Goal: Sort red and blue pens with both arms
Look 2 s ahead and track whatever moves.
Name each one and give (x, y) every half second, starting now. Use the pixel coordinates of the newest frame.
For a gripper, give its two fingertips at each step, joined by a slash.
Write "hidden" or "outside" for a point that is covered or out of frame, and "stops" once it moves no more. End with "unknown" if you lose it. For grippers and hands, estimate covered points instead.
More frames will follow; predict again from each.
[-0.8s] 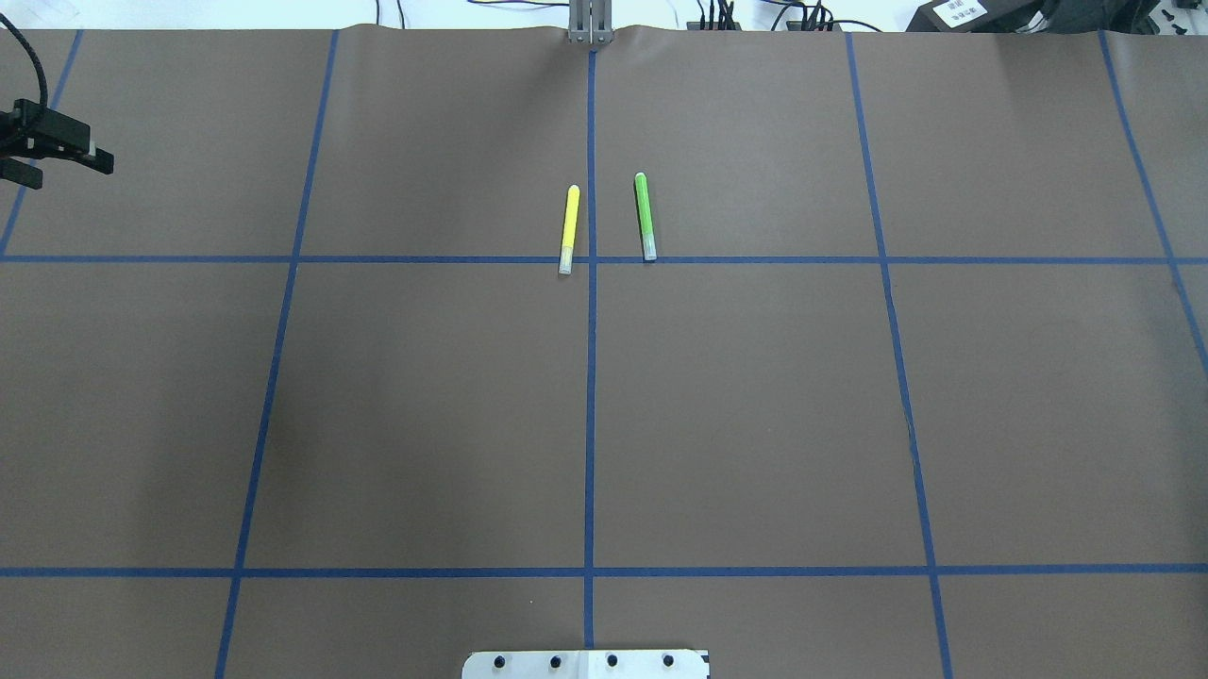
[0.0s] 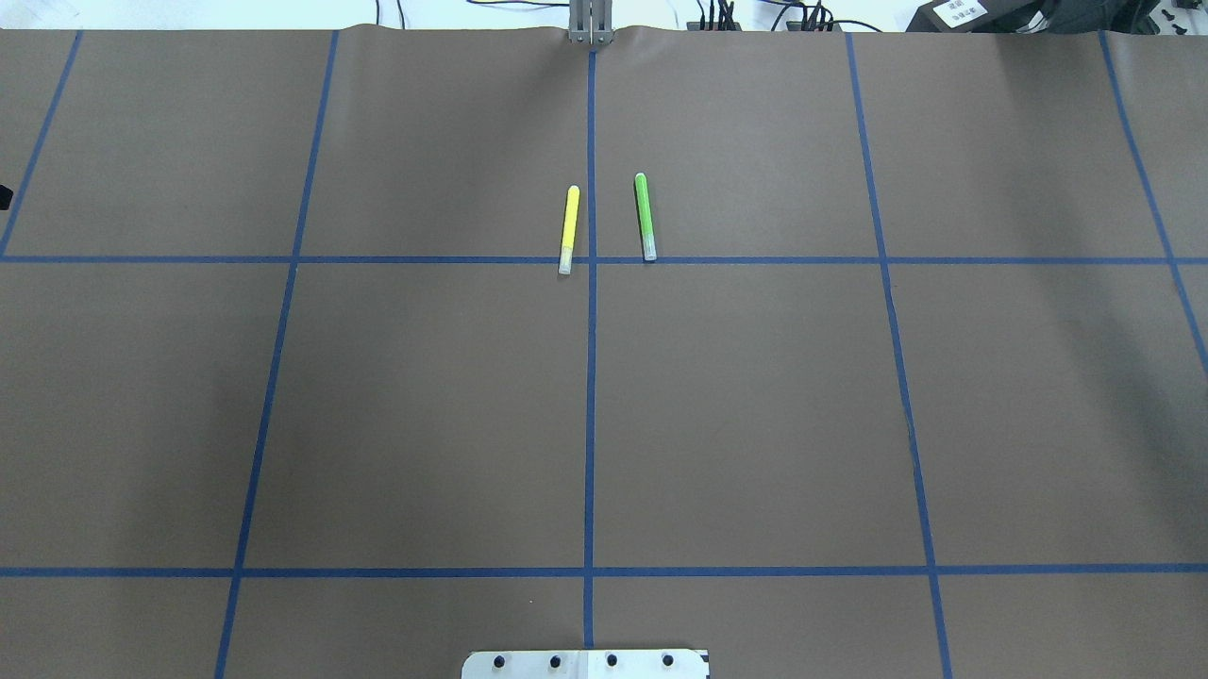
robot's left gripper: outside/(3, 201) outside outside stops

